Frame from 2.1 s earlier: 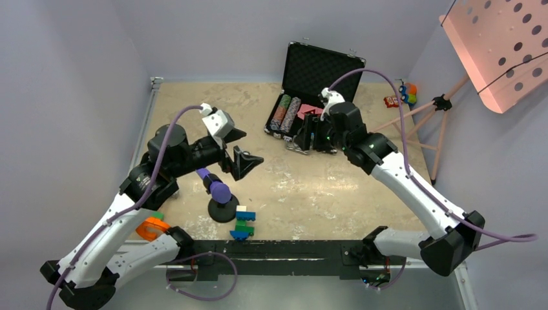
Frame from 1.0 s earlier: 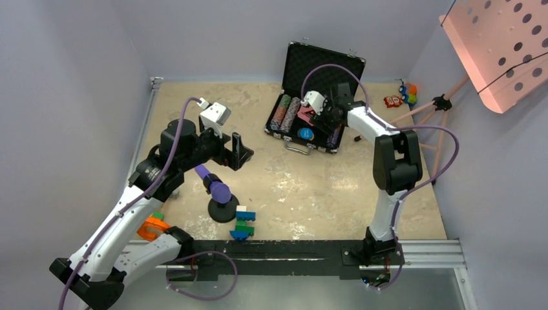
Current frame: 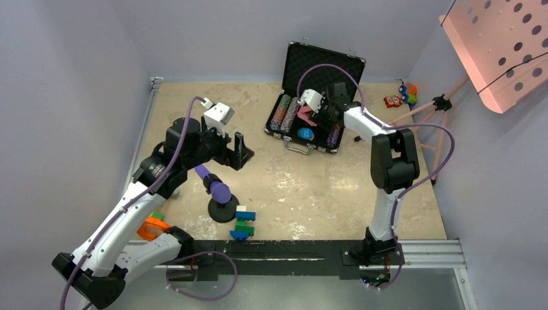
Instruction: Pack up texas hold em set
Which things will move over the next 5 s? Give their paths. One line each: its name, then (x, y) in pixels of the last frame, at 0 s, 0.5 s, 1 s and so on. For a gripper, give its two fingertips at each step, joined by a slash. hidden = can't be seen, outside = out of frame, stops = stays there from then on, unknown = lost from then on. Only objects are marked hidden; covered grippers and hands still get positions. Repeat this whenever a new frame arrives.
robot's left gripper: (232, 139)/(253, 152) (232, 140)/(253, 152) (231, 140)/(253, 152) (230, 139)/(252, 151) (229, 139)/(252, 151) (229, 140)/(251, 151) (220, 137)/(244, 147) (193, 133)/(221, 136) stops
robot's right gripper: (325, 123)/(332, 110) (321, 126)/(330, 107) (320, 127)/(331, 108) (321, 127)/(332, 108) (325, 129)/(336, 111) (325, 128)/(336, 110) (315, 119)/(331, 102) (280, 124)/(295, 115) (240, 161)/(254, 152) stops

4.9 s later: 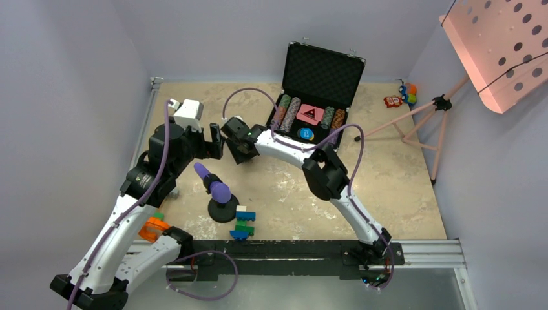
dark poker chip with white centre: hidden hidden (262, 139) (261, 149) (259, 152) (262, 153) (265, 156) (267, 159) (268, 161) (285, 146) (312, 131)
robot's left gripper: (197, 132)/(224, 137) (198, 133)/(225, 138) (213, 138)/(237, 144) (243, 142)/(257, 150) (252, 149)/(258, 151) (259, 151)/(259, 151) (259, 153)/(259, 153) (264, 159)/(264, 159) (265, 160)/(265, 161) (256, 149)/(265, 165) (227, 139)/(248, 148)
robot's right gripper: (241, 159)/(251, 154) (248, 158)/(255, 155) (260, 140)/(268, 135) (258, 156)/(264, 148) (256, 159)/(262, 150) (259, 157)/(265, 148) (263, 161)/(276, 140) (273, 163)/(275, 152) (271, 160)/(271, 158) (281, 149)/(282, 147) (315, 128)/(317, 126)

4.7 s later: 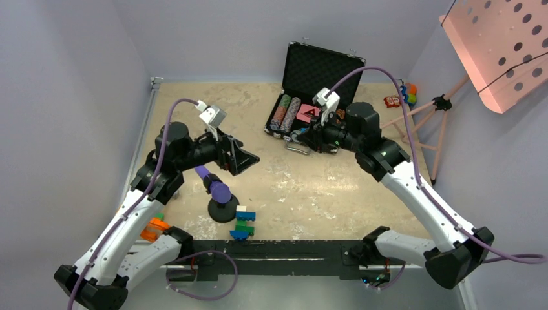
dark poker chip with white centre: (296, 136) (323, 127) hidden hidden hidden hidden hidden hidden (325, 128) stops
robot's left gripper: (243, 143)/(259, 157) (222, 137)/(244, 146) (220, 137)/(243, 146) stops
robot's right gripper: (298, 136)/(300, 135) (322, 126)/(324, 125) (324, 128)/(325, 126) (323, 128)/(324, 126) (322, 126)/(322, 124) (322, 125)/(326, 118) (326, 132)/(330, 124) (326, 131)/(334, 120) (335, 75)/(352, 68) (347, 59)/(363, 61) (352, 50)/(367, 52)

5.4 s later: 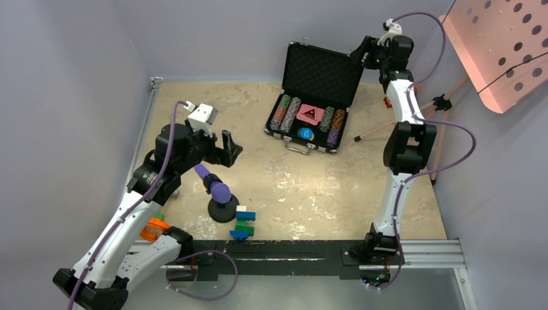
black poker case: (314, 98) (314, 99) (312, 105) (307, 119) stops
robot's right gripper: (351, 54)/(366, 56) (348, 61)/(360, 60) (338, 73)/(348, 70) (334, 109)/(344, 104) (331, 124)/(341, 120) (323, 141)/(328, 141) (318, 144)/(320, 144) (321, 145)/(323, 145) (321, 149)/(322, 149) stops

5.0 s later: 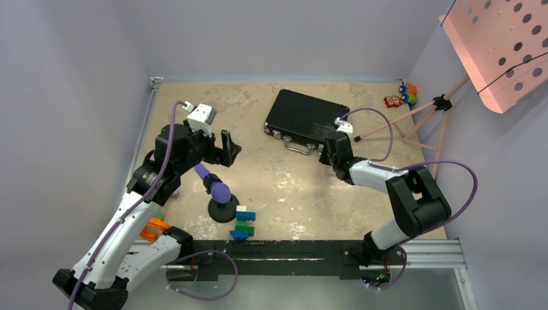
robot's right gripper: (322, 153)/(323, 153) (325, 160)/(326, 160) (320, 148)/(324, 148) (291, 131)/(295, 131) (272, 128)/(274, 128) (270, 129)/(273, 130) (269, 133)/(271, 133) (272, 134)/(273, 135) (272, 135)/(273, 135) (275, 148)/(277, 148) (276, 148)/(278, 148)

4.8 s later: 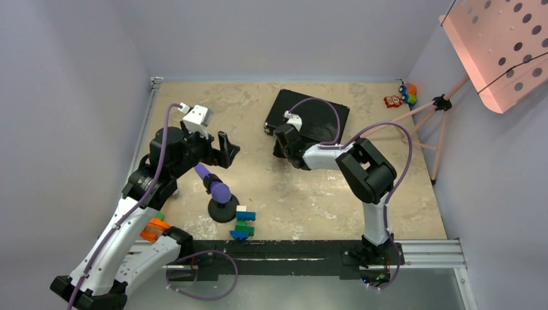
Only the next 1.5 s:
robot's left gripper: (214, 138)/(238, 147) (214, 138)/(238, 147) (205, 137)/(231, 142) (179, 136)/(208, 136)
robot's right gripper: (275, 148)/(276, 148) (278, 139)/(282, 140) (317, 127)/(331, 129) (352, 122)/(373, 124)

